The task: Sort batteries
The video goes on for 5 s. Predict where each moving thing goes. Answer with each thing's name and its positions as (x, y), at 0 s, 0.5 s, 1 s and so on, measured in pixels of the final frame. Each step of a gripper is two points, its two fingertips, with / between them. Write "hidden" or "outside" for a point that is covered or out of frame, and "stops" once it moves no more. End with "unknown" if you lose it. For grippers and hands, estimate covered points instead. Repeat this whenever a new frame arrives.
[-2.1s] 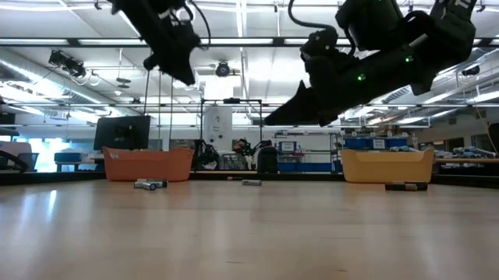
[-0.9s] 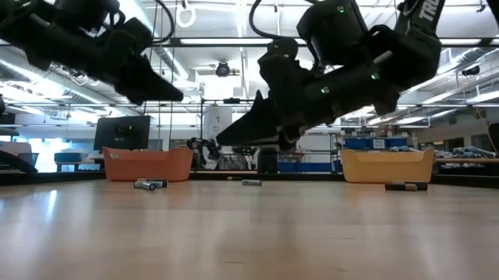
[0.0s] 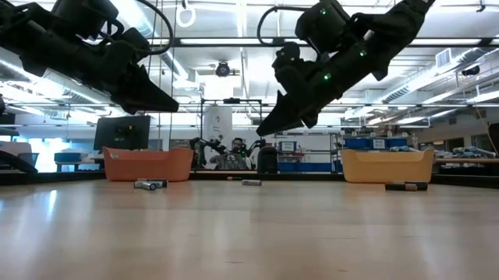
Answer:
small silver battery: (251, 183) (251, 183) (251, 183) (251, 183) (251, 183) (264, 166) (305, 136) (349, 130) hidden hidden hidden
robot's left gripper: (177, 109)/(177, 106) (175, 116)/(176, 114) (181, 103)/(183, 101) (189, 117)/(191, 116) (194, 121)/(195, 120) stops
robot's right gripper: (258, 132)/(259, 133) (262, 137)/(264, 138) (255, 159)/(259, 160) (250, 183)/(257, 182) (254, 190)/(256, 190) (261, 169)/(263, 169) (307, 129)/(309, 128) (360, 142)/(363, 141) (371, 165)/(375, 164) (367, 156)/(377, 154) (370, 129)/(373, 132)

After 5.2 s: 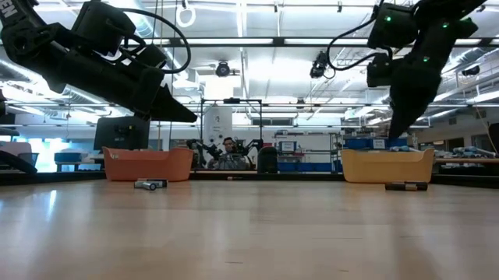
black and copper battery: (411, 186) (411, 186) (411, 186) (411, 186) (401, 176) (320, 114) (274, 67) (272, 61) (270, 55) (270, 54) (263, 48)
robot's left gripper: (194, 120)/(196, 119) (194, 120)/(196, 119) (194, 120)/(196, 119) (194, 120)/(196, 119) (194, 119)/(196, 118) (212, 80)/(212, 74) (247, 65)/(248, 55) (260, 52)/(262, 34) (272, 44)/(273, 26) (280, 38)/(280, 31) (279, 38)/(280, 34)
robot's right gripper: (391, 137)/(391, 140) (422, 164)/(414, 163) (430, 186)/(423, 183) (427, 191)/(423, 189) (419, 180)/(417, 179) (331, 124)/(331, 125) (278, 78)/(278, 80) (271, 70)/(271, 72) (270, 67)/(271, 70) stops

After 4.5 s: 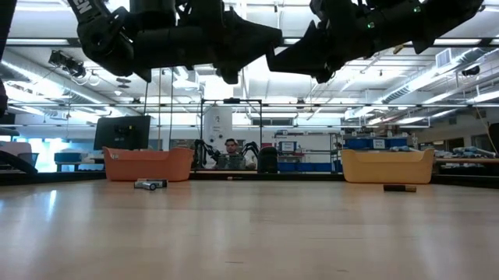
black and copper battery: (270, 54) (263, 48) (232, 38) (153, 30) (93, 30) hidden hidden hidden hidden hidden hidden
robot's left gripper: (280, 38)/(280, 31) (279, 38)/(280, 34) (251, 31)/(251, 27) (182, 29)/(180, 26) (63, 39)/(54, 32) outside outside outside outside outside (42, 141)/(41, 134)
robot's right gripper: (270, 66)/(271, 68) (270, 65)/(271, 68) (280, 59)/(282, 62) (292, 95)/(292, 95) (283, 124)/(283, 124) (297, 136)/(297, 136) (321, 131)/(321, 131) (323, 126)/(322, 126) stops

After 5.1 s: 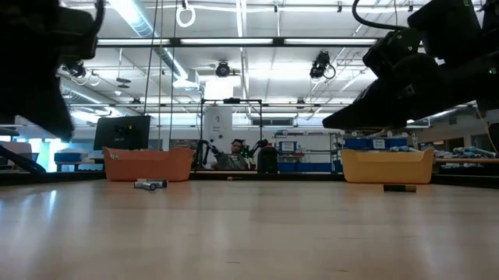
robot's left gripper: (64, 135)/(64, 128) (113, 116)/(112, 109) (156, 134)/(156, 134) (169, 129)/(170, 129) (171, 127)/(171, 127) (171, 127)/(171, 127) (175, 127)/(175, 127) (156, 160)/(156, 160) (157, 149)/(157, 149) (157, 153)/(157, 153) (151, 159)/(150, 159)
robot's right gripper: (324, 123)/(324, 123) (324, 123)/(324, 123) (324, 123)/(324, 123) (324, 123)/(323, 123) (324, 123)/(324, 123) (324, 123)/(323, 123) (324, 123)/(323, 123) (321, 112)/(320, 113) (305, 92)/(305, 92) (290, 96)/(290, 97) (291, 101)/(291, 102)

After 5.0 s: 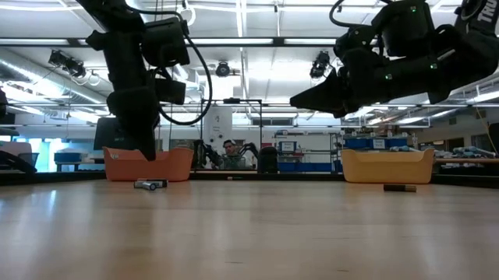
black and copper battery: (153, 183) (153, 183) (153, 183) (155, 181) (163, 174) (168, 170) hidden hidden hidden hidden hidden
robot's left gripper: (151, 159)/(150, 159) (143, 172)/(141, 173) (142, 186)/(140, 187) (144, 185)/(142, 187) (145, 185)/(145, 185) (168, 158)/(168, 158) (126, 97)/(123, 95) outside outside outside outside

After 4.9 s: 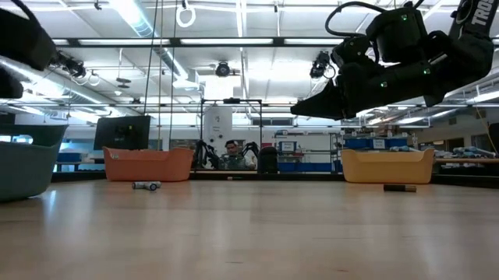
robot's left gripper: outside outside outside (113, 78)/(113, 78) (184, 113)/(184, 113) (205, 104)/(205, 103) (186, 140)/(186, 140) (200, 123)/(200, 123) (209, 112)/(209, 112) (211, 109)/(211, 109) (213, 107)/(213, 107)
robot's right gripper: (291, 110)/(291, 110) (291, 110)/(291, 110) (291, 110)/(291, 110) (291, 110)/(291, 110) (287, 115)/(287, 116) (269, 97)/(271, 100) (246, 108)/(250, 113) (356, 147)/(354, 146) (394, 179)/(390, 176) (394, 185)/(392, 185) (390, 197)/(389, 196)

